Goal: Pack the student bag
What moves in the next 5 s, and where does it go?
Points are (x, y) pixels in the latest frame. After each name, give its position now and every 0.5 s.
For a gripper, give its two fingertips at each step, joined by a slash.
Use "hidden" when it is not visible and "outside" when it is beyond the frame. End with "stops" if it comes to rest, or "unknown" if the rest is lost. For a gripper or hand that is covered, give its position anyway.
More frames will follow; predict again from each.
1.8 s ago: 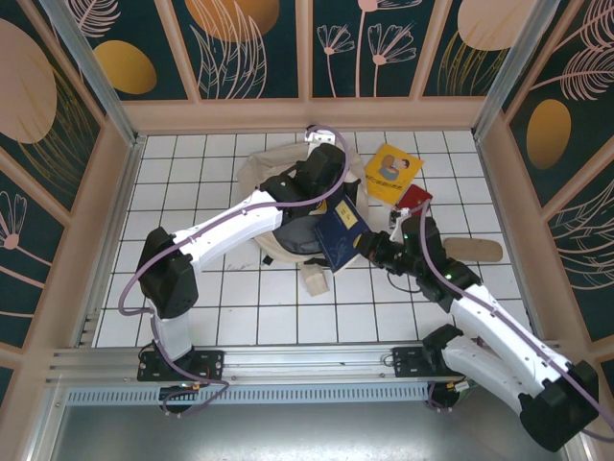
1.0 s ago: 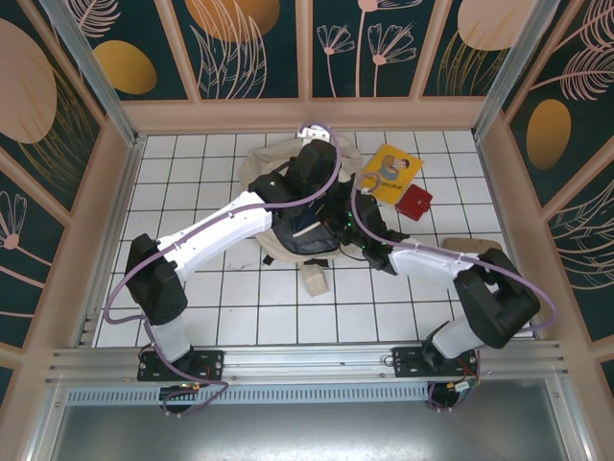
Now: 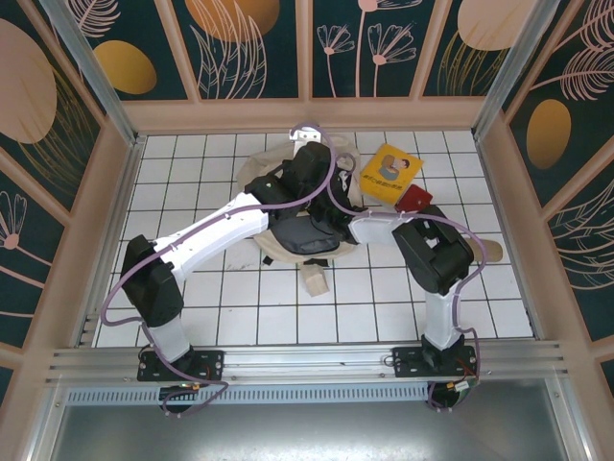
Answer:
yellow picture book: (390, 174) (390, 174) (390, 174) (390, 174) (390, 174) (390, 174) (390, 176) (400, 215) (401, 229) (402, 233) (394, 250)
red wallet: (413, 202) (413, 202) (413, 202) (413, 202) (413, 202) (413, 202) (413, 203) (435, 220) (438, 221) (442, 222) (446, 221)
robot's left gripper: (314, 158)/(314, 158) (313, 160)/(313, 160) (317, 161)/(317, 161) (307, 170)/(308, 170) (287, 175)/(288, 175) (267, 174)/(300, 167) (265, 178)/(301, 171) (259, 176)/(295, 168) (265, 179)/(299, 172) (272, 181)/(306, 176) (285, 186)/(318, 185)
robot's right gripper: (302, 187)/(305, 192) (300, 184)/(309, 200) (310, 216)/(325, 234) (366, 202)/(381, 221) (381, 162)/(397, 178) (368, 152)/(383, 166) (365, 165)/(380, 176) (378, 207)/(393, 219) (382, 214)/(401, 224) (384, 212)/(405, 220) (378, 233)/(399, 242)

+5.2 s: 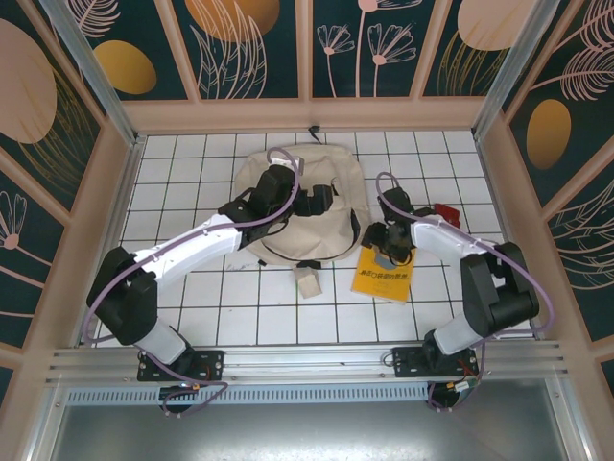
yellow picture book: (386, 263) (386, 263) (386, 263) (384, 263) (383, 262) (382, 262) (385, 257) (381, 248) (353, 226) (325, 203) (310, 194)
robot's left gripper: (294, 191)/(326, 191) (340, 197)/(368, 201) (374, 229)/(389, 232) (356, 245)/(370, 248) (353, 254)/(368, 257) (355, 255)/(368, 257) (355, 255)/(366, 257) (358, 248)/(373, 250) (313, 205)/(337, 204) (282, 205)/(301, 197) (289, 204)/(302, 195)
robot's right gripper: (370, 244)/(391, 253) (400, 257)/(419, 269) (399, 260)/(415, 270) (399, 260)/(413, 269) (398, 260)/(410, 268) (393, 257)/(406, 265) (391, 250)/(395, 252) (404, 231)/(406, 232) (378, 191)/(379, 191) (333, 189)/(334, 190) (325, 187)/(325, 187)

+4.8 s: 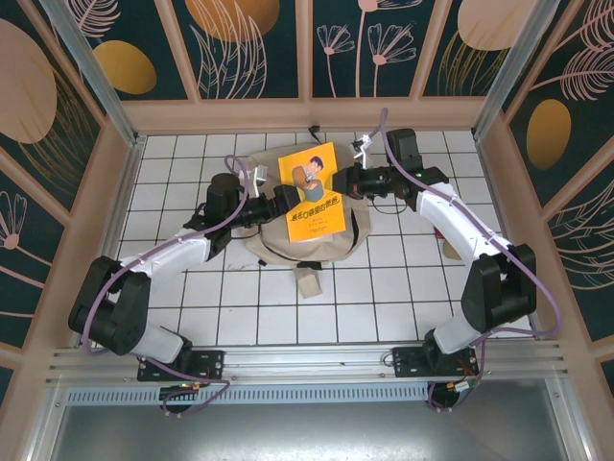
yellow picture book: (312, 192) (309, 194) (308, 189) (298, 180) (284, 168) (281, 164) (282, 166) (288, 170) (340, 166) (394, 175) (406, 189)
robot's left gripper: (288, 204)/(303, 195) (292, 202)/(301, 196) (292, 191)/(293, 190) (278, 174)/(280, 172) (269, 173)/(270, 170) (271, 171)/(271, 168) (272, 171)/(272, 168) (273, 175)/(274, 170) (259, 190)/(275, 173) (289, 220)/(312, 220) (317, 244)/(337, 249)
robot's right gripper: (327, 186)/(327, 186) (324, 188)/(324, 189) (325, 181)/(334, 186) (325, 195)/(341, 207) (305, 178)/(313, 195) (304, 170)/(305, 187) (306, 171)/(305, 181) (311, 177)/(311, 181) (351, 179)/(353, 182) (411, 186)/(413, 189) (416, 201)/(418, 205)

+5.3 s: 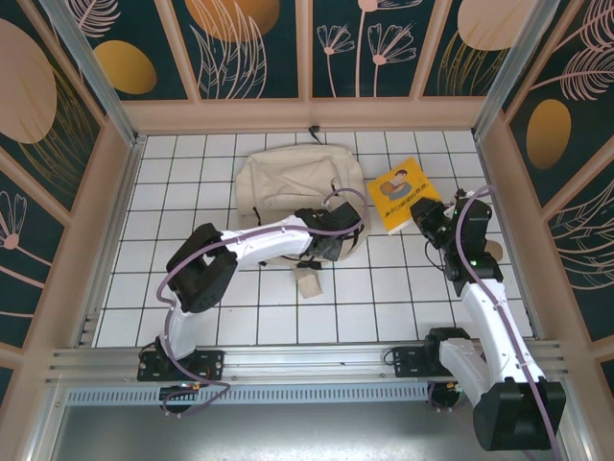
yellow picture book: (403, 195) (401, 200) (379, 218) (338, 235) (321, 218) (310, 201) hidden hidden hidden hidden (299, 191)
robot's left gripper: (313, 242)/(329, 247) (321, 229)/(322, 229) (315, 185)/(315, 185) (327, 156)/(327, 156) (329, 158)/(329, 158) (322, 164)/(323, 164) (319, 167)/(320, 167) (313, 167)/(313, 167) stops
robot's right gripper: (415, 203)/(417, 206) (413, 208)/(415, 211) (399, 217)/(401, 220) (357, 240)/(359, 242) (341, 215)/(343, 218) (326, 203)/(328, 207) (318, 200)/(319, 203) (308, 193)/(309, 198) (297, 193)/(300, 207) (299, 211)/(306, 230) (289, 215)/(292, 221)

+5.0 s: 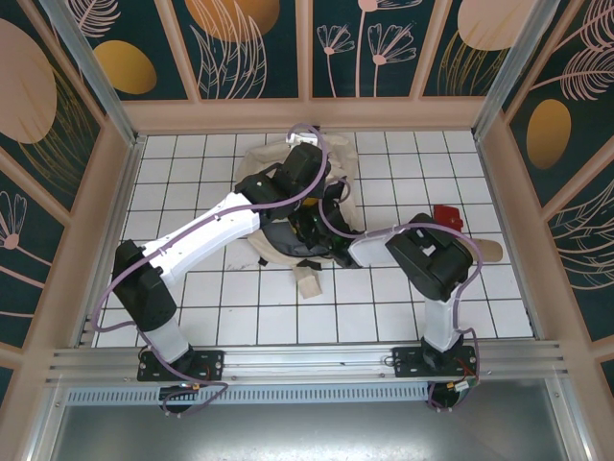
robot's left gripper: (309, 169)/(309, 169) (309, 170)/(309, 170) (310, 171)/(310, 171) (295, 186)/(323, 188) (225, 211)/(254, 201) (220, 227)/(249, 214) (224, 226)/(252, 213) (228, 208)/(239, 199) (234, 206)/(243, 199) (241, 204)/(244, 201) (242, 202)/(242, 202)
robot's right gripper: (289, 214)/(292, 220) (287, 208)/(289, 212) (311, 231)/(316, 239) (372, 201)/(385, 216) (338, 187)/(358, 196) (325, 192)/(341, 201) (320, 172)/(334, 178) (313, 174)/(331, 180) (337, 220)/(356, 225) (368, 217)/(381, 226) (363, 223)/(363, 223)

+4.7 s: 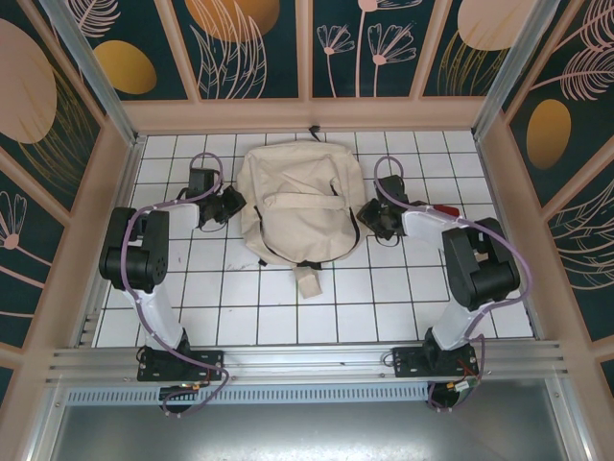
robot's left gripper: (242, 203)/(243, 202) (240, 203)/(240, 203) (252, 226)/(258, 222) (244, 224)/(255, 217) (259, 232)/(266, 228) (263, 226)/(272, 221) (269, 224)/(273, 222) (270, 219)/(271, 219) (266, 212)/(266, 212) stops
robot's right gripper: (363, 217)/(372, 225) (362, 217)/(362, 217) (353, 178)/(367, 186) (338, 182)/(361, 189) (322, 193)/(344, 200) (313, 201)/(334, 208) (313, 201)/(333, 208) (310, 204)/(330, 210) (287, 214)/(304, 210) (272, 217)/(279, 213) (268, 225)/(274, 221)

